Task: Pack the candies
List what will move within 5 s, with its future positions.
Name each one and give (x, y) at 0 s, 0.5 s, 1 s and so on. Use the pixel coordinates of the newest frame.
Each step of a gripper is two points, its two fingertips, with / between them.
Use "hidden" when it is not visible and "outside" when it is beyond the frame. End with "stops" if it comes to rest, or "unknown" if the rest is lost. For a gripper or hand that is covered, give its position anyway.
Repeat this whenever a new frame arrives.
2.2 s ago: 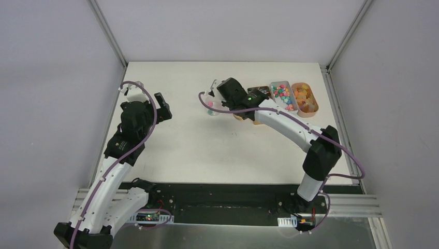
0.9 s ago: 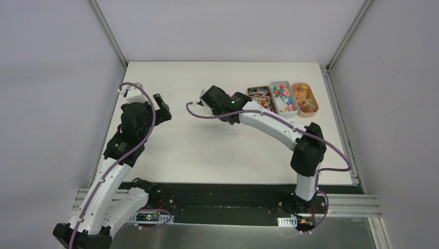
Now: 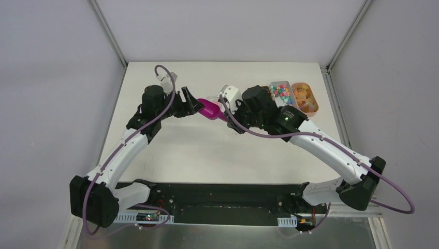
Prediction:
magenta plastic scoop: (215, 112) (221, 116) (247, 110) (273, 104) (288, 101) (285, 102) (283, 105) (283, 105) (283, 105) (284, 107) (286, 109)
robot's left gripper: (194, 106)/(204, 104) (201, 114)/(209, 112) (190, 110)/(205, 108) (180, 109)/(197, 109) (178, 109)/(196, 110) (177, 108)/(195, 109) (176, 109)/(194, 109) stops
robot's right gripper: (228, 124)/(231, 120) (226, 119)/(229, 115) (258, 102)/(263, 100) (292, 97)/(297, 96) (288, 101)/(292, 100) (285, 109)/(289, 108) (284, 114)/(288, 113) (284, 113)/(288, 112) (284, 113)/(288, 113) (285, 117)/(290, 116) (287, 118)/(291, 117)

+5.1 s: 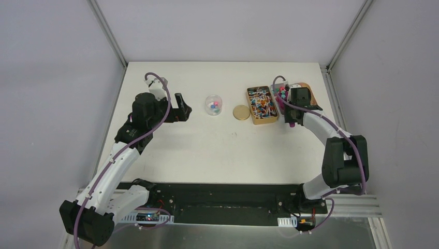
magenta plastic scoop: (286, 110) (289, 99) (274, 81) hidden hidden (228, 97) (228, 99) (228, 98) (224, 98) (217, 104) (219, 110)
robot's left gripper: (172, 108)/(191, 108) (170, 106)/(189, 106) (161, 105)/(181, 103) (152, 106)/(173, 102) (146, 108)/(168, 103) (145, 108)/(166, 102) (145, 108)/(166, 102) (144, 108)/(165, 102) (154, 109)/(174, 103) (185, 104)/(200, 102) (199, 106)/(209, 105)
robot's right gripper: (287, 118)/(292, 118) (290, 112)/(294, 111) (281, 98)/(285, 96) (261, 104)/(264, 100) (251, 103)/(253, 99) (243, 104)/(244, 100) (238, 107)/(239, 103) (238, 104)/(238, 100) (245, 106)/(247, 102) (235, 121)/(238, 117) (231, 123)/(234, 119)

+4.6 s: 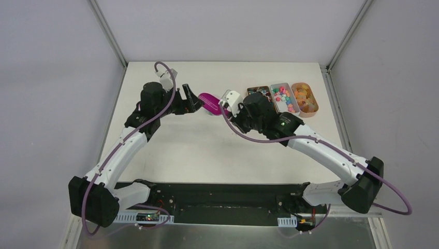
magenta plastic scoop: (215, 107) (220, 111) (225, 116) (261, 99) (275, 101) (290, 103) (287, 102) (284, 103) stops
robot's left gripper: (191, 103)/(204, 101) (200, 109)/(210, 107) (199, 114)/(209, 111) (187, 108)/(203, 108) (183, 111)/(200, 112) (181, 110)/(199, 111) (178, 108)/(196, 108) (208, 70)/(218, 67) (233, 65)/(239, 62) (250, 69)/(254, 66) (260, 76)/(264, 73)
robot's right gripper: (233, 122)/(236, 118) (231, 124)/(234, 119) (232, 120)/(235, 116) (272, 100)/(277, 99) (293, 100)/(297, 99) (288, 106)/(293, 105) (286, 108)/(291, 107) (286, 113)/(290, 112) stops

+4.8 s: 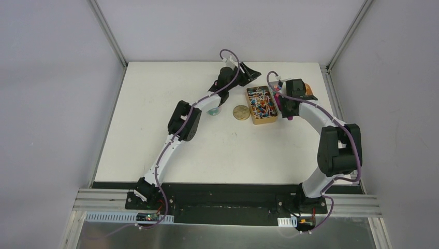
magenta plastic scoop: (283, 105) (283, 103) (281, 102) (281, 99) (281, 99) (283, 100) (287, 95) (283, 80) (257, 79) (235, 86) (229, 92)
robot's left gripper: (257, 76)/(260, 73) (260, 77)/(264, 75) (259, 81)/(262, 78) (259, 80)/(262, 78) (259, 79)/(263, 76) (259, 76)/(263, 74) (245, 70)/(252, 67) (191, 64)/(207, 58) (170, 96)/(189, 93) (150, 98)/(171, 94) (145, 98)/(166, 93)
robot's right gripper: (284, 114)/(288, 113) (284, 112)/(288, 111) (283, 111)/(287, 110) (282, 110)/(286, 110) (282, 111)/(286, 110) (284, 115)/(288, 114) (288, 109)/(292, 109) (286, 97)/(290, 96) (263, 93)/(267, 90) (246, 98)/(248, 95) (237, 100)/(238, 95)

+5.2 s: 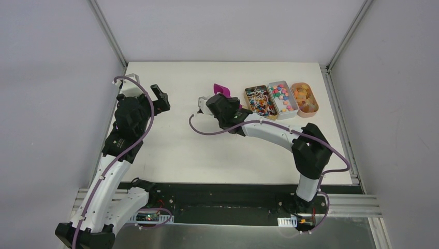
magenta plastic scoop: (226, 95) (227, 96) (225, 94) (222, 96) (219, 104) (219, 109) (222, 111) (225, 113) stops
robot's left gripper: (144, 98)/(166, 93) (144, 98)/(165, 93) (143, 98)/(164, 93) (155, 97)/(174, 93) (192, 97)/(204, 97) (204, 99)/(210, 98) (211, 101)/(211, 101) stops
robot's right gripper: (235, 102)/(235, 98) (235, 102)/(236, 97) (235, 106)/(235, 102) (239, 106)/(241, 101) (232, 120)/(236, 115) (231, 124)/(235, 120) (234, 128)/(238, 122) (233, 126)/(238, 117) (235, 125)/(241, 116) (238, 124)/(245, 115) (239, 123)/(243, 117)

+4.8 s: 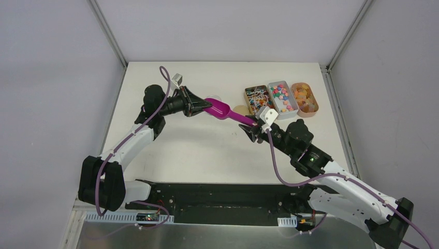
magenta plastic scoop: (226, 112) (225, 112) (240, 100) (256, 102) (267, 107) (266, 107) (264, 109) stops
robot's left gripper: (212, 104)/(212, 103) (212, 104)/(212, 103) (209, 102)/(213, 94) (213, 78)/(218, 74) (235, 72)/(239, 70) (242, 81)/(244, 80) (247, 87)/(248, 87) stops
robot's right gripper: (239, 124)/(244, 117) (238, 124)/(241, 119) (250, 115)/(254, 111) (264, 113)/(268, 111) (271, 113)/(276, 111) (270, 114)/(274, 112) (268, 115)/(272, 113) (269, 120)/(273, 118) stops

